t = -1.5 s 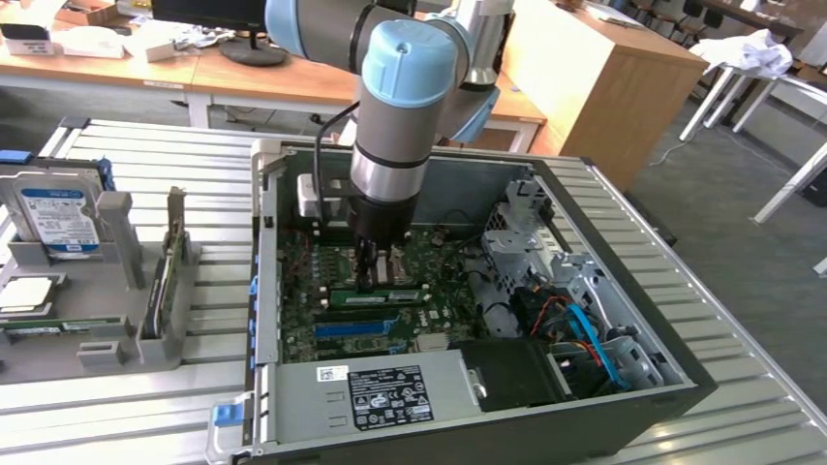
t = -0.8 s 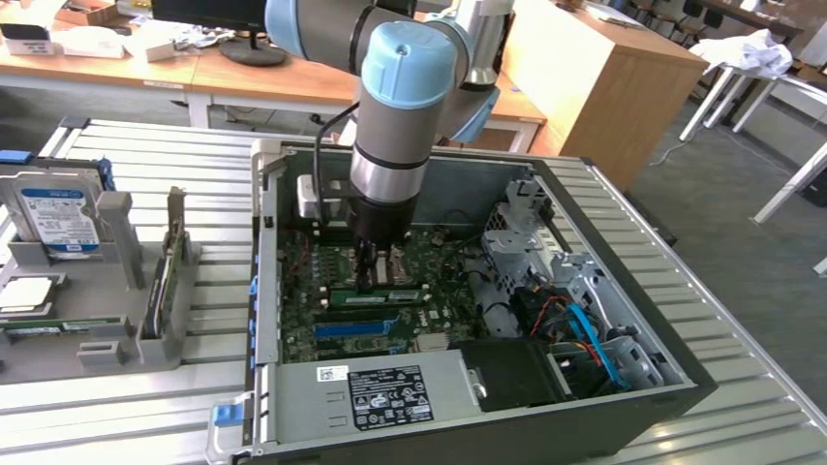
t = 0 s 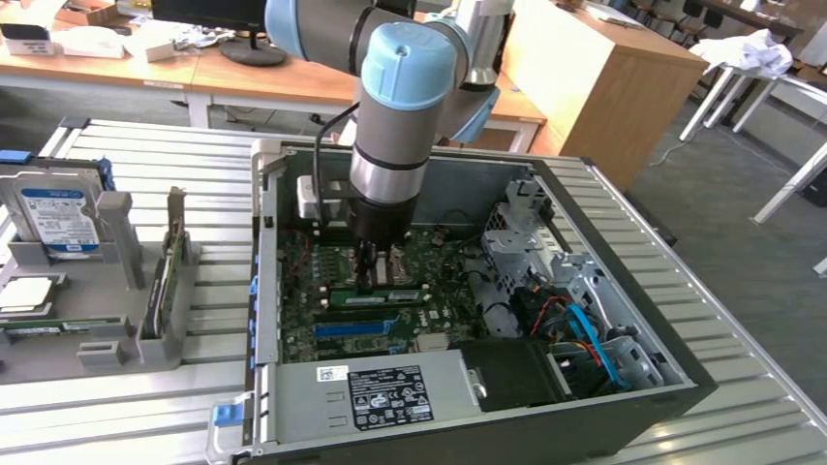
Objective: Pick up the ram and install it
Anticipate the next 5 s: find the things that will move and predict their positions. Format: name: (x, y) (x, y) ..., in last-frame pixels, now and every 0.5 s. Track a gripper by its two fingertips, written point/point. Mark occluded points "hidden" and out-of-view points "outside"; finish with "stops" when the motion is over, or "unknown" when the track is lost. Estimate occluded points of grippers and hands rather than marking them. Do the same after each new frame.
gripper: (363, 293)/(363, 294) (363, 294)/(363, 294) (362, 294)/(363, 294) (362, 294)/(363, 294) (362, 295)/(363, 295) (363, 295)/(363, 295) (363, 295)/(363, 296) (363, 295)/(363, 295) (364, 291)/(364, 291) (366, 282)/(366, 282) (368, 270)/(368, 271)

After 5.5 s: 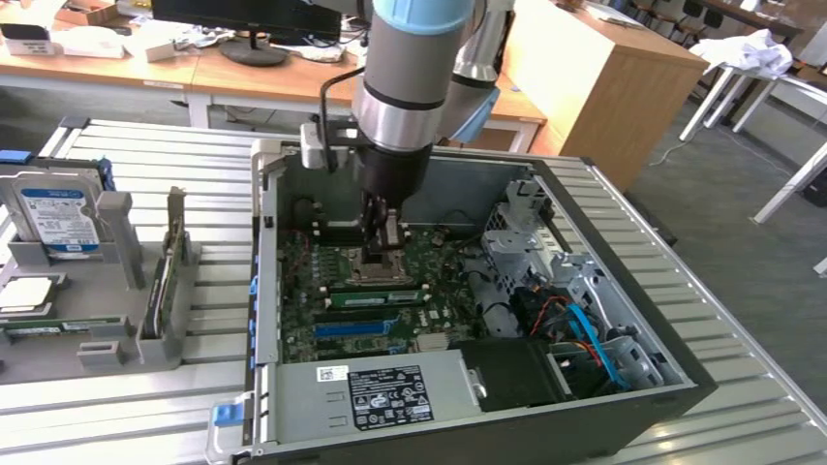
gripper: (371, 258)/(371, 258) (374, 244)/(374, 244) (376, 232)/(376, 233) (377, 229)/(377, 229) (379, 229)/(379, 229) (389, 231)/(389, 231) (398, 232)/(398, 233) (408, 234)/(408, 234) stops

